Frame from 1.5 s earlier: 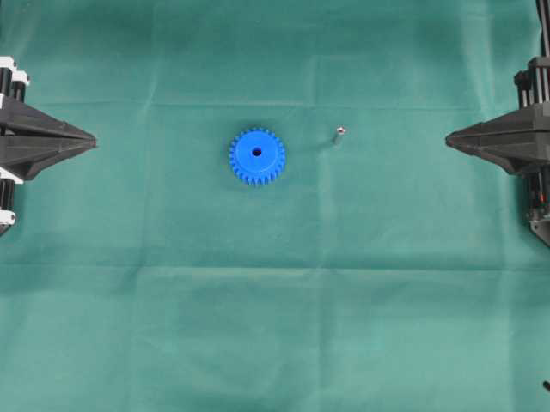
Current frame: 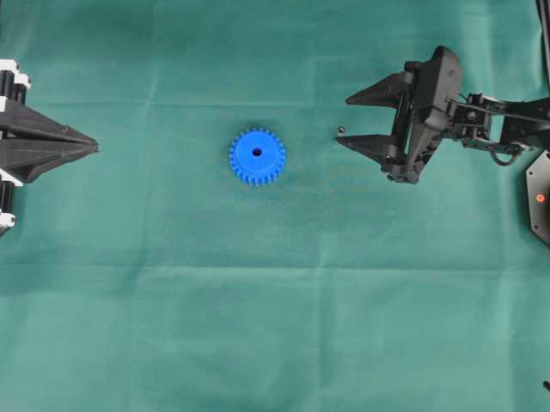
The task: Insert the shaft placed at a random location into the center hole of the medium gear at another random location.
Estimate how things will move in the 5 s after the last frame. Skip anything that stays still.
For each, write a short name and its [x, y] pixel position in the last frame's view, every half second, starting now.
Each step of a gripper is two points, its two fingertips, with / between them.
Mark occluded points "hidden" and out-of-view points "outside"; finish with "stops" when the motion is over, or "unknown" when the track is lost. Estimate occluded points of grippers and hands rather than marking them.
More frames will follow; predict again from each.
small metal shaft: [339, 136] [339, 136] [339, 133] [339, 136] [339, 129] [332, 126] [293, 139] [257, 145] [257, 147] [257, 149] [257, 153]
robot's right gripper: [335, 140]/[345, 97] [332, 144]/[342, 105] [332, 128]/[334, 121] [332, 132]/[333, 125] [333, 118]/[335, 110] [329, 124]/[331, 116] [281, 137]/[282, 129] [245, 143]/[246, 135] [243, 142]/[244, 134] [246, 147]/[247, 139] [247, 149]/[248, 142]

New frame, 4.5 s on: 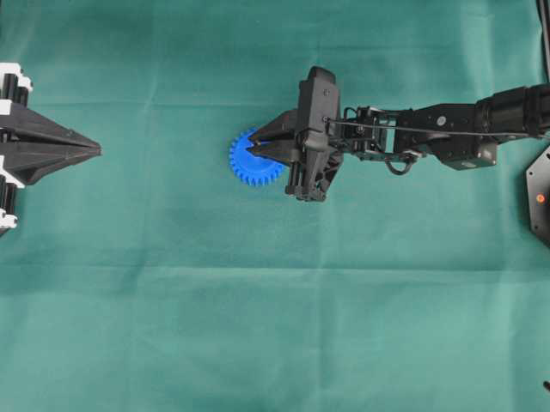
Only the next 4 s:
robot's right gripper: [246, 147]/[247, 139] [247, 149]/[248, 142] [248, 152]/[249, 144] [247, 159]/[250, 137] [241, 162]/[246, 125] [246, 156]/[251, 116] [278, 157]/[283, 118] [319, 161]/[324, 121] [327, 161]/[332, 121]

